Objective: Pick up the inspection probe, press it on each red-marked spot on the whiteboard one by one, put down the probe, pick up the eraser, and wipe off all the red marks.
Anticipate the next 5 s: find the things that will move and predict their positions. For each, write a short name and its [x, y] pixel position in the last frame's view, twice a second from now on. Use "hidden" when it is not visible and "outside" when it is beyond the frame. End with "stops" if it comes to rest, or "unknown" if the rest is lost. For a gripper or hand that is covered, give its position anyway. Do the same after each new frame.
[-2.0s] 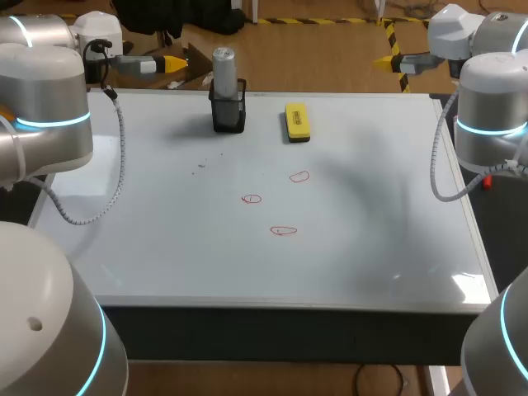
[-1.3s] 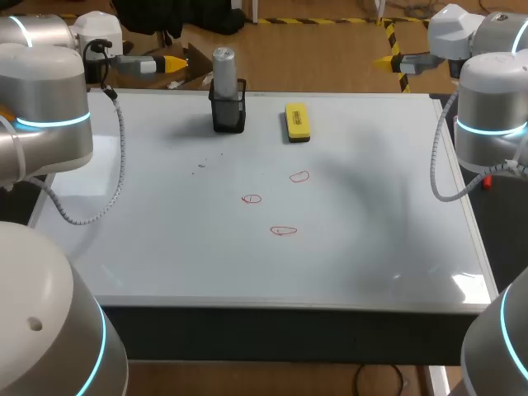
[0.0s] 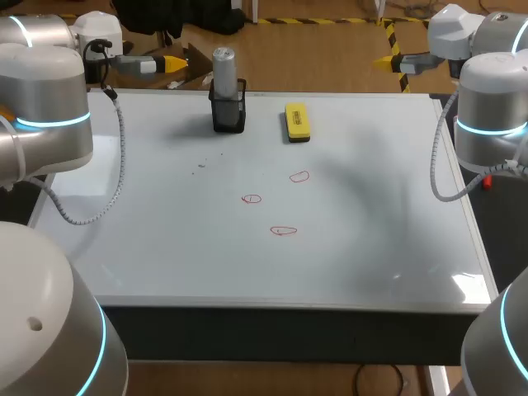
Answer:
silver cylindrical probe: [226, 87] [226, 87] [226, 87] [226, 87] [226, 87] [226, 87] [226, 87] [227, 86] [229, 84] [229, 70] [226, 56]
robot's left gripper: [156, 53] [167, 51] [204, 33] [219, 38] [224, 48] [228, 65] [239, 74] [241, 73] [242, 73] [245, 56] [241, 43]

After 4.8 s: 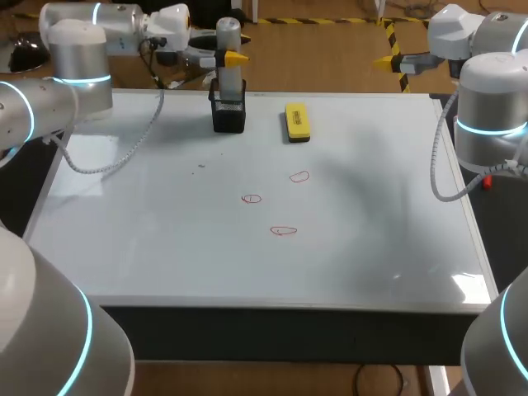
silver cylindrical probe: [229, 59] [221, 52] [195, 62] [171, 72] [157, 87] [144, 103] [142, 106] stops
robot's left gripper: [243, 47] [235, 37] [207, 36] [181, 60] [155, 82] [152, 88] stops
robot's right gripper: [400, 44] [400, 44] [400, 44] [400, 44] [400, 44] [400, 44] [400, 44] [390, 48] [359, 47] [343, 52] [327, 58]

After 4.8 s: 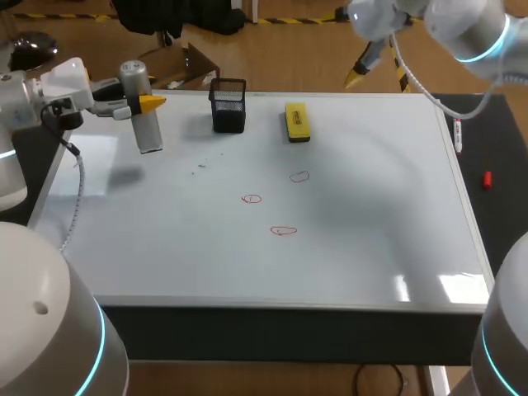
yellow whiteboard eraser: [297, 122] [297, 122] [297, 122] [297, 122] [297, 122] [297, 122] [297, 122] [297, 122] [297, 122] [299, 120] [310, 100]
robot's right gripper: [335, 55] [320, 67] [312, 86] [308, 105] [308, 111] [303, 115] [302, 120] [302, 119] [299, 119] [298, 119] [311, 94]

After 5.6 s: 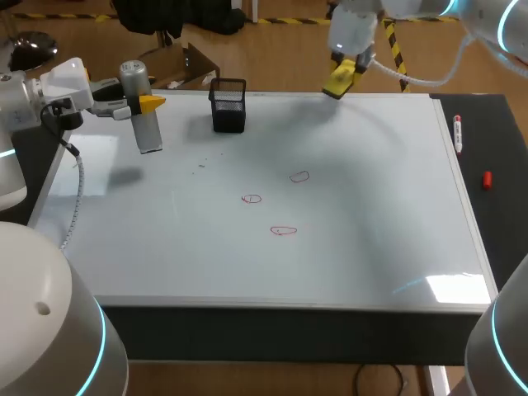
silver cylindrical probe: [142, 106] [142, 106] [142, 106] [142, 106] [142, 106] [167, 121] [193, 136] [223, 148] [247, 158] stops
yellow whiteboard eraser: [341, 79] [372, 80] [398, 87] [405, 92] stops
robot's left gripper: [152, 88] [152, 88] [152, 88] [152, 88] [152, 88] [165, 94] [207, 119] [244, 138] [262, 146] [265, 149] [264, 151]
robot's right gripper: [347, 76] [381, 78] [409, 86] [415, 90] stops

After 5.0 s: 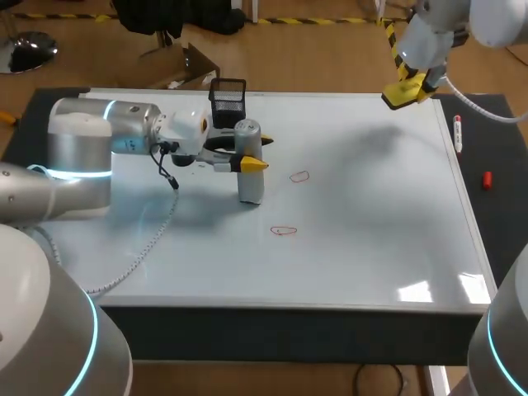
silver cylindrical probe: [249, 161] [233, 146] [213, 128] [165, 113] [145, 106] [135, 103] stops
yellow whiteboard eraser: [405, 92] [405, 92] [405, 92] [405, 92] [405, 92] [404, 92] [401, 94] [366, 103] [313, 132] [275, 165] [251, 184]
robot's left gripper: [264, 151] [259, 135] [227, 114] [176, 97] [150, 87] [145, 86] stops
robot's right gripper: [415, 90] [415, 90] [415, 90] [415, 90] [415, 90] [415, 90] [411, 92] [374, 100] [318, 126] [279, 162] [254, 178]

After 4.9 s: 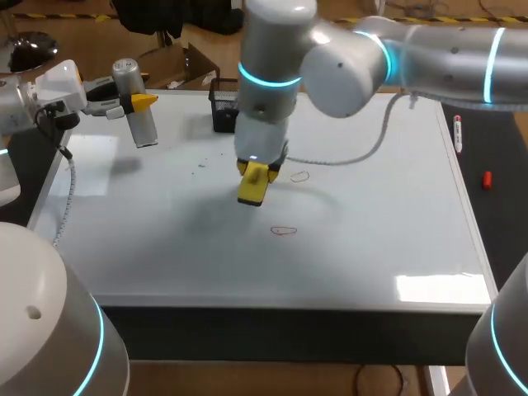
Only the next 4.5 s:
yellow whiteboard eraser: [255, 182] [235, 193] [235, 198] [236, 202] [249, 201] [260, 190] [266, 172] [289, 156] [335, 137] [380, 127]
robot's right gripper: [259, 175] [239, 184] [236, 189] [240, 194] [255, 194] [268, 193] [267, 165] [289, 150] [341, 132] [388, 124]

